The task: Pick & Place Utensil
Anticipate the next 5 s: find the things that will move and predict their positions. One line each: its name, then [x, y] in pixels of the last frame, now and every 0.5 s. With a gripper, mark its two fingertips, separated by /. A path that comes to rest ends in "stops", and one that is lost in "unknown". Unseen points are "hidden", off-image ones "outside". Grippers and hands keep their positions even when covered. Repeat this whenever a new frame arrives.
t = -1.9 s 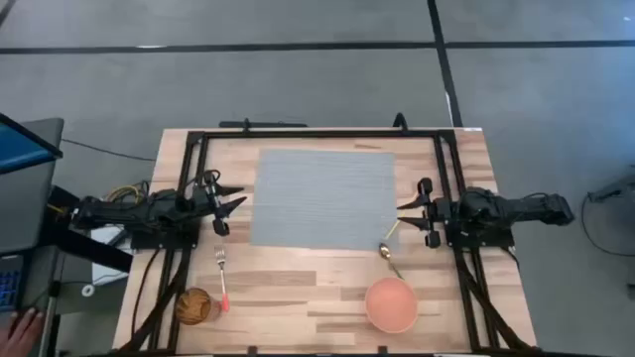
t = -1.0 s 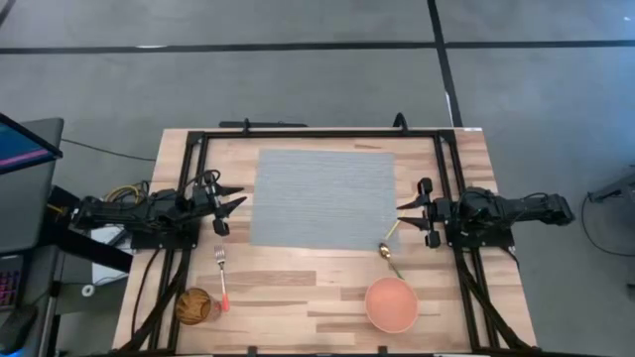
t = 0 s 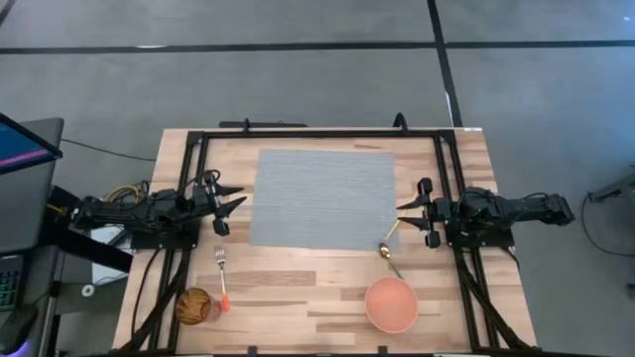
left gripper: [245, 188]/[247, 197] [245, 188]/[247, 197] [245, 188]/[247, 197] [245, 188]/[247, 197] [245, 188]/[247, 197] [245, 188]/[247, 197] [245, 188]/[247, 197] [245, 188]/[247, 197] [242, 189]/[243, 197] [238, 189]/[238, 197] [260, 176]/[261, 181]
right gripper: [396, 208]/[397, 218] [396, 208]/[397, 218] [396, 208]/[397, 218] [396, 208]/[397, 218] [396, 208]/[397, 218] [396, 208]/[397, 218] [396, 208]/[397, 218] [396, 208]/[397, 218] [404, 199]/[405, 209] [415, 186]/[416, 197] [386, 204]/[388, 216]

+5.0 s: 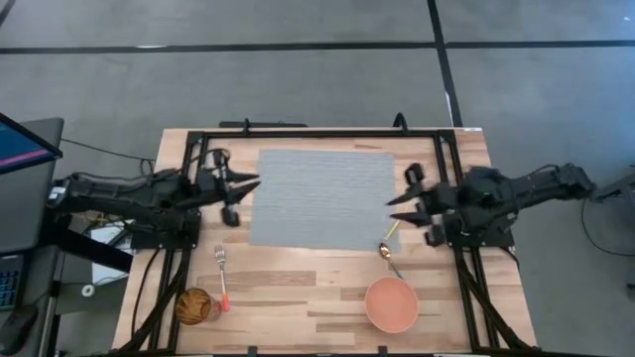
pink bowl: [391, 304] [391, 304] [391, 304] [386, 295] [381, 300] [346, 270] [314, 207] [322, 202] [317, 193] stops
left gripper: [260, 176]/[261, 181] [268, 166]/[272, 177] stops
right gripper: [386, 204]/[388, 216] [382, 243]/[388, 254] [383, 271]/[390, 282] [384, 275]/[387, 284] [379, 280]/[381, 286] [348, 252]/[349, 257] [318, 190]/[319, 195] [323, 182]/[323, 187] [320, 173]/[320, 180] [328, 167]/[328, 179] [359, 198]/[362, 210]

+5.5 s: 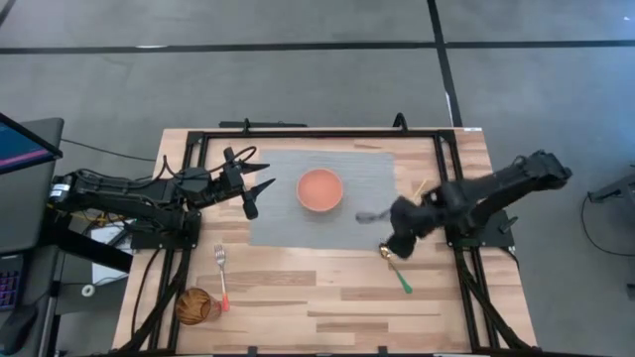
gold spoon with green handle: [395, 268] [395, 268] [395, 268] [389, 268] [385, 268] [385, 269] [386, 268] [379, 258] [357, 225] [340, 200] [332, 196]
right gripper: [389, 229]/[395, 240] [395, 264]/[395, 277] [399, 265]/[392, 275] [392, 264]/[386, 273] [389, 264]/[381, 272] [387, 264]/[379, 272] [387, 265]/[382, 269] [377, 252]/[374, 255] [355, 217]/[352, 220] [340, 196]/[337, 199] [335, 190]/[331, 196]

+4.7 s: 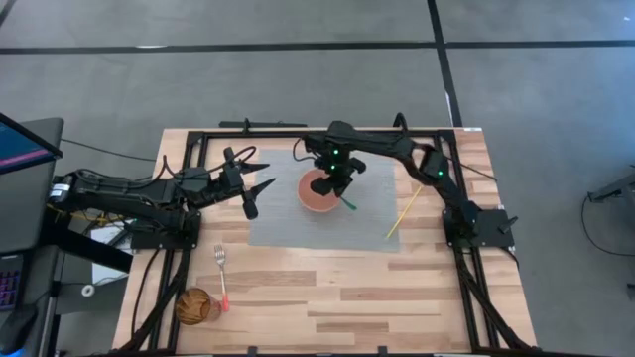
left gripper: [271, 165]/[276, 178] [271, 165]/[276, 178] [271, 165]/[276, 178] [280, 172]/[284, 183] [268, 194]/[269, 205] [249, 221]/[249, 231] [231, 247]/[228, 257] [220, 256]/[216, 267] [220, 271]/[216, 281] [220, 274]/[218, 280] [221, 278]/[217, 280]
right gripper: [337, 193]/[334, 196] [334, 188]/[329, 196] [332, 172]/[326, 183] [339, 169]/[336, 181] [340, 173]/[338, 184] [340, 178]/[338, 187] [339, 183]/[338, 190] [339, 188]/[338, 195] [339, 187]/[338, 194] [336, 183]/[335, 190] [337, 175]/[335, 181]

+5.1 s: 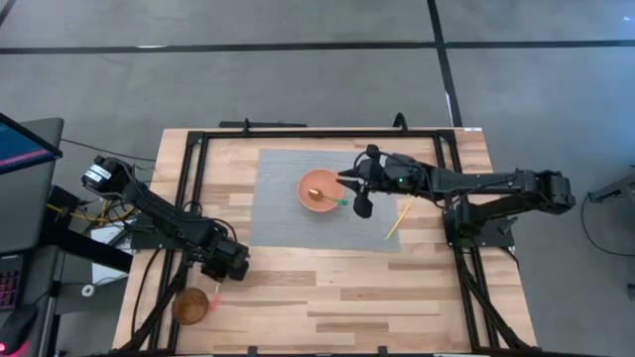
fork with orange handle: [220, 278] [234, 266] [250, 251] [280, 222] [301, 197] [307, 183] [307, 183] [308, 185] [315, 195] [320, 200] [326, 204]
left gripper: [221, 279]/[217, 280] [234, 267]/[231, 269] [251, 253]/[248, 255] [283, 226]/[280, 229] [304, 202]/[301, 204] [307, 188]/[305, 191] [307, 186]/[305, 189] [307, 186]/[304, 190] [310, 184]/[302, 192] [294, 185]/[289, 192] [279, 185]/[276, 192]
right gripper: [337, 174]/[335, 179] [337, 174]/[335, 179] [337, 174]/[335, 179] [337, 174]/[335, 179] [329, 188]/[329, 195] [307, 210]/[310, 220] [292, 210]/[298, 221] [295, 206]/[300, 216] [299, 206]/[301, 210] [305, 201]/[307, 204] [311, 195]/[313, 198]

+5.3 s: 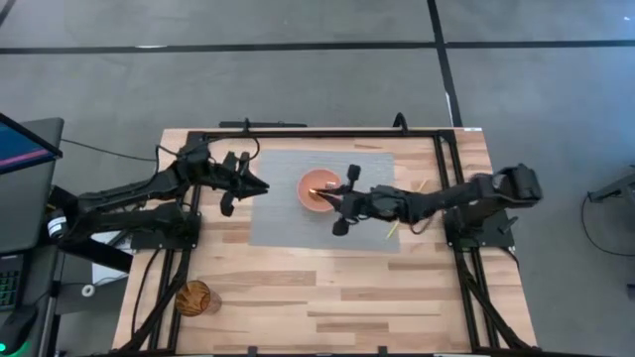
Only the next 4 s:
fork with orange handle: [329, 206] [320, 202] [315, 199] stops
left gripper: [270, 185]/[268, 192] [271, 181]/[270, 187] [271, 180]/[270, 186] [271, 180]/[270, 187] [271, 182]/[270, 189] [272, 188]/[270, 195] [261, 203]/[258, 210] [234, 230]/[228, 236] [215, 268]/[205, 273]
right gripper: [315, 191]/[316, 194] [303, 191]/[304, 194] [296, 187]/[295, 194] [308, 191]/[307, 202] [326, 200]/[324, 213] [347, 219]/[349, 231] [354, 230]/[357, 243] [340, 232]/[343, 244] [333, 238]/[336, 251]

